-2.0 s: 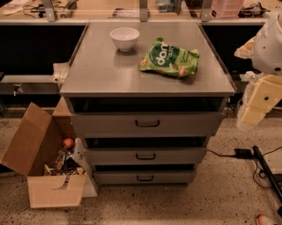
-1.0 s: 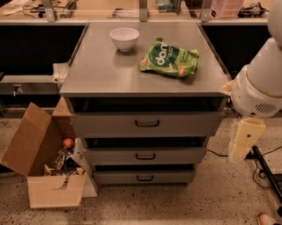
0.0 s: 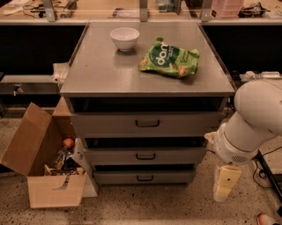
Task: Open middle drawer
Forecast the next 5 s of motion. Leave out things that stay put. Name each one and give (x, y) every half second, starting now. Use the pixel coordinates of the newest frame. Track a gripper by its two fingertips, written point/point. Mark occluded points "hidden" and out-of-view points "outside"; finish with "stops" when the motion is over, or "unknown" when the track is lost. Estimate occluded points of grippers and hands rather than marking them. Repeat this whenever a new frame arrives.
robot gripper: (205, 136)/(219, 200) (199, 147)/(210, 207) (187, 161)/(198, 215) (184, 164)/(194, 216) (180, 167)/(189, 216) (177, 158)/(185, 205) (174, 149)/(181, 192) (169, 146)/(176, 188) (165, 144)/(172, 184) (161, 143)/(168, 179) (159, 145)/(163, 174)

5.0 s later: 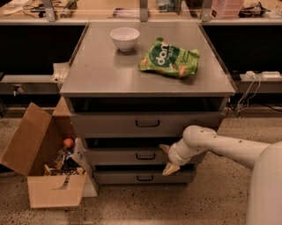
grey drawer with black handle: (145, 154) (145, 157) (145, 160) stops
robot gripper: (159, 145)/(163, 174) (160, 152)/(162, 168) (161, 160)/(163, 169) (161, 160)/(162, 169) (161, 160)/(163, 169) (162, 157)/(168, 180) (161, 147)/(173, 188) (160, 150)/(173, 190) (159, 155)/(175, 195) (159, 158)/(175, 198) (160, 160)/(171, 192)

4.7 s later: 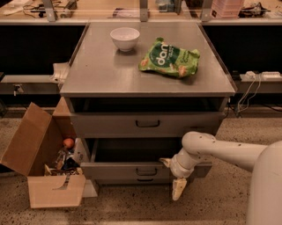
robot gripper: (159, 160)/(175, 200) (161, 161)/(169, 188) (161, 162)/(167, 184) (162, 163)/(167, 183) (162, 164)/(167, 182) (162, 164)/(168, 186) (162, 164)/(175, 196) (162, 164)/(182, 205) (163, 162)/(183, 202) (165, 159)/(183, 198) (168, 160)/(185, 199)

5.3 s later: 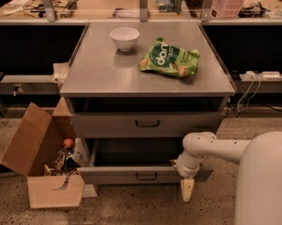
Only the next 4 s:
grey drawer with black handle: (145, 163) (146, 164) (146, 168) (147, 170) (147, 173) (147, 174) (148, 175) stops
robot gripper: (170, 161)/(186, 200) (171, 165)/(182, 197) (172, 177)/(178, 193) (173, 180)/(178, 195) (174, 184)/(178, 199) (175, 186)/(179, 202) (175, 189)/(179, 205) (175, 190)/(183, 212) (175, 192)/(187, 219)

